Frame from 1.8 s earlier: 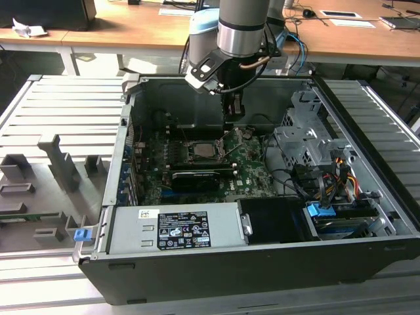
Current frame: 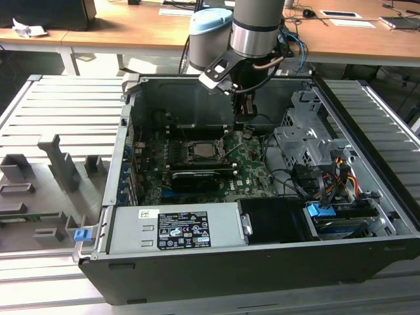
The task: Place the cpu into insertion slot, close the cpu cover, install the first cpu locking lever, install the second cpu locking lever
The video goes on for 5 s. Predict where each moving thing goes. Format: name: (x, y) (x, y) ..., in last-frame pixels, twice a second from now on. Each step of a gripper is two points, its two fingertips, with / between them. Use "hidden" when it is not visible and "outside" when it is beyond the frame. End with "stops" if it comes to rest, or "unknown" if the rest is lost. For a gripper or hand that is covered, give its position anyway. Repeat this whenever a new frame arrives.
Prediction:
gripper: (237, 131)/(237, 131) (238, 131)/(238, 131) (240, 131)/(240, 131) (242, 131)/(242, 131) (243, 132)/(243, 131) (246, 133)/(246, 133) (249, 135)/(249, 135) (248, 138)/(248, 138) (248, 139)/(248, 139) (246, 139)/(246, 139) (241, 139)/(241, 139)

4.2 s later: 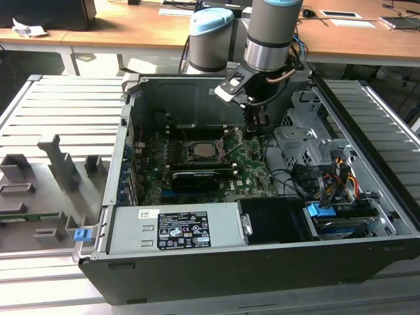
metal CPU socket cover: (230, 142) (228, 141) (225, 141) (223, 140) (222, 140) (221, 140) (220, 140) (216, 142) (213, 145) (209, 147) (206, 149)
gripper: (248, 139)/(248, 139) (245, 139)/(245, 139) (236, 139)/(236, 139) (233, 139)/(233, 139) (231, 139)/(231, 139) (229, 139)/(229, 139) stops

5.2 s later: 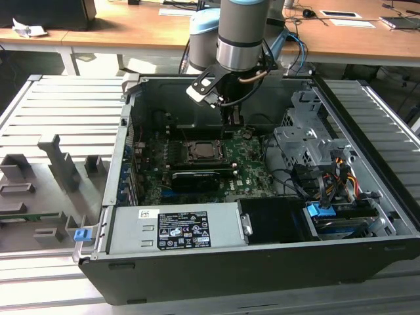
gripper: (226, 139)/(226, 139) (226, 140)/(226, 140) (225, 140)/(225, 140) (225, 140)/(225, 140) (223, 140)/(223, 140) (221, 140)/(221, 140) (219, 142)/(219, 142) (213, 143)/(213, 143) (210, 143)/(210, 143) (208, 144)/(208, 144) (206, 144)/(206, 144)

